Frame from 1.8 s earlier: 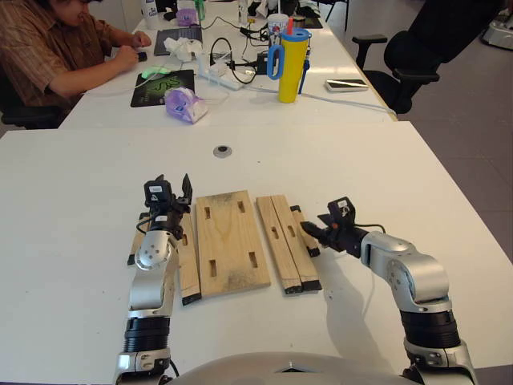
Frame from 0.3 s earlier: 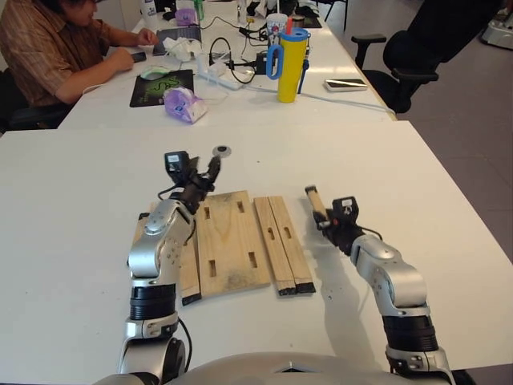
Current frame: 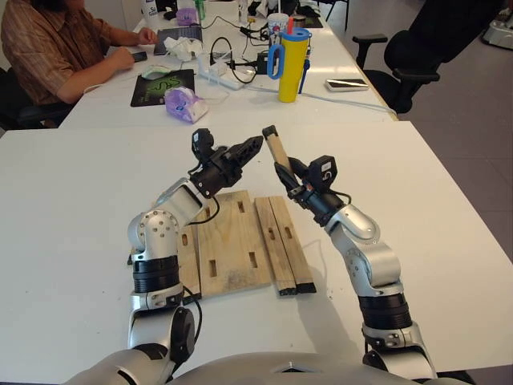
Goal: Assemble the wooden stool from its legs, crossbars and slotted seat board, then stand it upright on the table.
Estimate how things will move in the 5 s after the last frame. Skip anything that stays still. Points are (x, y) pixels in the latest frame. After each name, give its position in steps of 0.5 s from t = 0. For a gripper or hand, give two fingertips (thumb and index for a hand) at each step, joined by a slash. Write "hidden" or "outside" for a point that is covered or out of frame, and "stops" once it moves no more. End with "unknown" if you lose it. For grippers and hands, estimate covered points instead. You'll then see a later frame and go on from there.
short wooden crossbar: (279, 154) (270, 160) (269, 164) (225, 178) (181, 209) (170, 221) (167, 225) stops
slotted wooden leg: (187, 252) (187, 252) (187, 252) (187, 252) (187, 252) (187, 252) (187, 252) (179, 254) (172, 256) stops
left gripper: (258, 138)/(263, 136) (263, 128)/(270, 123) (256, 129)/(263, 133) (207, 146)/(215, 148) (159, 180)/(168, 182) (147, 195)/(155, 196) (143, 201)/(151, 201) (149, 201)/(156, 202) (154, 204)/(160, 205) (150, 199)/(160, 200) (136, 142)/(159, 142)
right gripper: (274, 162)/(288, 157) (262, 164)/(276, 157) (261, 168)/(275, 160) (291, 183)/(308, 176) (310, 188)/(330, 183) (297, 190)/(315, 184) (292, 195)/(310, 188) (290, 197)/(308, 190) (288, 198)/(306, 191) (285, 193)/(304, 186) (285, 190)/(304, 184)
hand on the right: (149, 37)/(155, 42) (148, 37)/(154, 43) (147, 37)/(153, 42) (145, 37)/(151, 42) (144, 38)/(150, 44) (146, 39)/(152, 44) (127, 35)/(132, 41) (124, 36)/(130, 42) (122, 37)/(128, 43) (125, 37)/(130, 43) (134, 37)/(140, 42)

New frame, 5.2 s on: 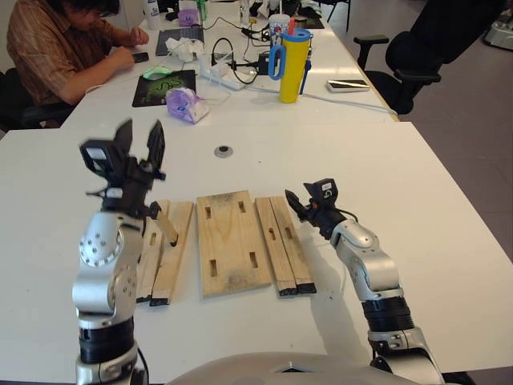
short wooden crossbar: (163, 225) (163, 225) (163, 225) (153, 229) (138, 237) (138, 237) (138, 237) (138, 237) (145, 230) (151, 166) (183, 99)
slotted wooden leg: (172, 253) (172, 253) (172, 253) (171, 251) (170, 249) (170, 249) (170, 249) (170, 249) (172, 246) (178, 182) (215, 121)
left gripper: (131, 119)/(159, 120) (138, 144)/(166, 144) (135, 121)/(166, 122) (140, 120)/(169, 122) (159, 207)/(181, 209) (145, 210)/(167, 217) (149, 230)/(169, 237) (157, 247)/(175, 256) (160, 252)/(173, 259) (163, 195)/(178, 198) (194, 141)/(209, 148)
right gripper: (285, 189)/(304, 183) (284, 188)/(303, 182) (284, 188)/(303, 183) (285, 190)/(303, 185) (286, 193)/(305, 189) (289, 199)/(309, 195) (288, 203)/(308, 200) (287, 205)/(307, 203) (288, 205)/(308, 202) (287, 183)/(307, 182) (288, 135)/(294, 149)
hand on the right: (138, 37)/(144, 42) (140, 38)/(147, 43) (141, 38)/(147, 43) (141, 37)/(147, 43) (144, 37)/(150, 43) (146, 38)/(153, 43) (145, 38)/(151, 43) (144, 38)/(151, 43) (144, 38)/(151, 43) (144, 43)/(150, 48) (142, 48)/(148, 53)

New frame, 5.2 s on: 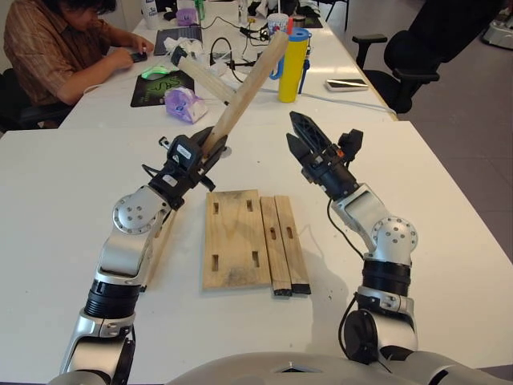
short wooden crossbar: (204, 76) (236, 93) (247, 103) (252, 101) (293, 87) (297, 102) (261, 142) (242, 183) (230, 199) (222, 205) (215, 203)
slotted wooden leg: (239, 103) (268, 123) (276, 135) (278, 134) (316, 121) (329, 131) (309, 163) (286, 193) (274, 201) (267, 206) (261, 202)
slotted wooden seat board: (236, 239) (236, 239) (236, 239) (236, 239) (236, 239) (236, 236) (236, 231) (235, 228) (227, 225) (217, 220) (215, 217)
left gripper: (213, 127)/(227, 136) (239, 143)/(250, 154) (246, 153)/(257, 164) (242, 147)/(255, 161) (240, 182)/(256, 205) (237, 222)/(249, 253) (233, 247)/(234, 280) (237, 245)/(234, 277) (237, 245)/(233, 277) (224, 241)/(225, 273) (206, 233)/(214, 262)
right gripper: (290, 111)/(286, 133) (289, 95)/(284, 118) (289, 97)/(287, 113) (295, 101)/(295, 113) (336, 90)/(337, 104) (346, 102)/(344, 110) (319, 135)/(313, 130) (287, 173)/(285, 163) (271, 195)/(270, 177) (266, 209)/(263, 187) (259, 206)/(256, 184)

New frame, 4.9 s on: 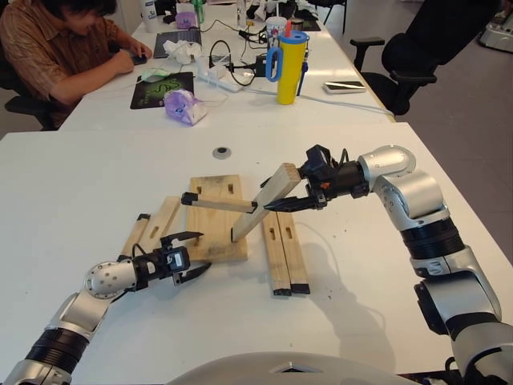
short wooden crossbar: (219, 203) (200, 201) (188, 203) (193, 197) (200, 184) (205, 186) (206, 189) (208, 188) (208, 188) (209, 188) (215, 185)
slotted wooden leg: (265, 203) (246, 197) (230, 192) (236, 190) (241, 180) (244, 182) (245, 184) (247, 182) (247, 182) (248, 181) (253, 178)
slotted wooden seat board: (216, 218) (209, 213) (208, 210) (205, 206) (213, 200) (218, 201) (218, 201) (219, 201) stops
slotted wooden leg: (291, 244) (293, 245) (293, 245) (291, 245) (293, 245) (293, 245) (293, 245) (293, 245) (293, 245) (293, 245) (312, 245)
left gripper: (204, 234)/(212, 263) (215, 227)/(222, 256) (220, 223)/(231, 248) (202, 224)/(221, 246) (188, 218)/(209, 237) (197, 218)/(217, 238) (200, 218)/(220, 239) (202, 218)/(222, 238) (202, 217)/(222, 237) (203, 217)/(223, 237) (209, 214)/(229, 234)
right gripper: (264, 207)/(261, 185) (241, 202)/(238, 180) (224, 198)/(222, 176) (230, 195)/(227, 175) (236, 184)/(235, 165) (239, 184)/(238, 167) (243, 192)/(243, 170) (266, 192)/(276, 173) (272, 222)/(290, 213) (263, 243)/(284, 238) (266, 244)/(285, 237)
hand on the left: (128, 55)/(134, 62) (135, 53)/(140, 59) (135, 54)/(140, 61) (130, 62)/(135, 69) (137, 57)/(142, 64) (139, 62)/(145, 69) (141, 65)/(147, 72) stops
hand on the right: (139, 53)/(147, 59) (147, 52)/(153, 58) (147, 53)/(153, 58) (142, 56)/(149, 62) (148, 49)/(154, 55) (150, 53)/(156, 59) stops

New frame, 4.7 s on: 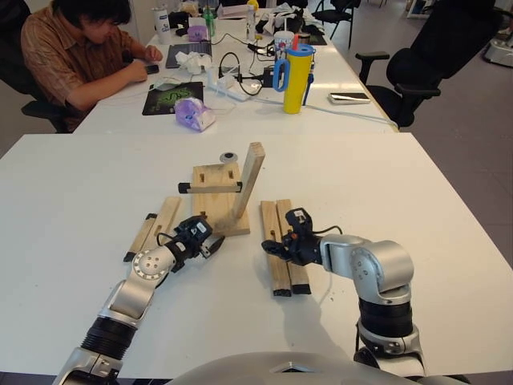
short wooden crossbar: (210, 188) (218, 184) (216, 182) (216, 180) (216, 180) (214, 180) (213, 180) (218, 179) (226, 178) (235, 176) (235, 177)
slotted wooden leg: (248, 180) (256, 176) (253, 173) (254, 169) (254, 169) (253, 169) (251, 169) (255, 167) (262, 164) (269, 160) (270, 162)
slotted wooden seat board: (220, 200) (224, 198) (220, 197) (220, 194) (220, 194) (218, 194) (217, 195) (219, 194) (222, 193) (226, 192) (227, 191)
slotted wooden leg: (275, 248) (284, 246) (290, 235) (319, 140) (293, 150) (283, 183) (273, 217) (242, 217) (197, 194) (152, 172) (170, 176)
slotted wooden leg: (293, 245) (324, 245) (324, 241) stops
left gripper: (204, 217)/(224, 237) (212, 213)/(232, 232) (217, 210)/(234, 232) (233, 245)/(249, 269) (251, 171)/(259, 188) (245, 183)/(252, 194) (238, 195)/(244, 200) (212, 188)/(218, 193) (173, 169)/(179, 176) (134, 149)/(140, 159) (157, 154)/(163, 167)
right gripper: (261, 244)/(282, 237) (269, 245)/(287, 237) (277, 230)/(291, 226) (307, 135)/(328, 137) (289, 159)/(301, 147) (288, 181)/(293, 166) (287, 202)/(284, 186) (271, 210)/(272, 195) (246, 208)/(257, 197) (220, 207)/(242, 198) (218, 217)/(239, 205)
hand on the left: (142, 64)/(147, 71) (144, 64)/(150, 71) (135, 64)/(141, 71) (132, 51)/(138, 59) (131, 51)/(136, 59) stops
hand on the right: (151, 55)/(158, 60) (155, 54)/(161, 59) (145, 54)/(151, 59) (145, 50)/(151, 55) (143, 47)/(150, 52) (141, 46)/(148, 51) (139, 45)/(147, 50) (140, 44)/(147, 49) stops

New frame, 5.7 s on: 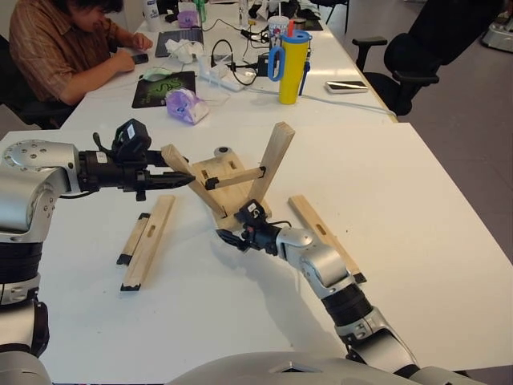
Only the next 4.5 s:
short wooden crossbar: (236, 178) (241, 176) (245, 174) (246, 173) (247, 173) (252, 175) (250, 178) stops
slotted wooden leg: (270, 164) (275, 165) (279, 165) (281, 163) (283, 161) (288, 163) (287, 164) stops
slotted wooden seat board: (229, 191) (236, 192) (241, 193) (242, 190) (244, 187) (248, 188) (245, 190) stops
slotted wooden leg: (194, 181) (203, 182) (211, 181) (211, 178) (211, 175) (214, 175) (212, 180) stops
left gripper: (188, 160)/(196, 178) (199, 161)/(206, 178) (207, 160)/(215, 177) (208, 156)/(215, 173) (208, 152)/(215, 169) (212, 154)/(218, 171) (191, 162)/(199, 180) (178, 105)/(194, 116) (168, 30)/(194, 33) (158, 41)/(190, 46)
right gripper: (216, 230)/(235, 214) (227, 187)/(241, 176) (237, 156)/(247, 150) (247, 177)/(256, 172) (257, 199)/(264, 195) (253, 208)/(264, 205) (247, 207)/(260, 204) (245, 206)/(258, 203) stops
hand on the left: (129, 55)/(135, 63) (134, 59)/(139, 67) (138, 62)/(143, 70) (141, 61)/(147, 67) (145, 59)/(150, 65) (146, 59)/(151, 64) (143, 58)/(147, 64) outside outside (133, 53)/(138, 59)
hand on the right: (143, 43)/(149, 49) (145, 49)/(152, 54) (148, 52)/(154, 57) (149, 45)/(156, 49) (151, 38)/(158, 42) (139, 26)/(145, 30) (136, 35)/(141, 39) outside outside (110, 56)/(115, 59)

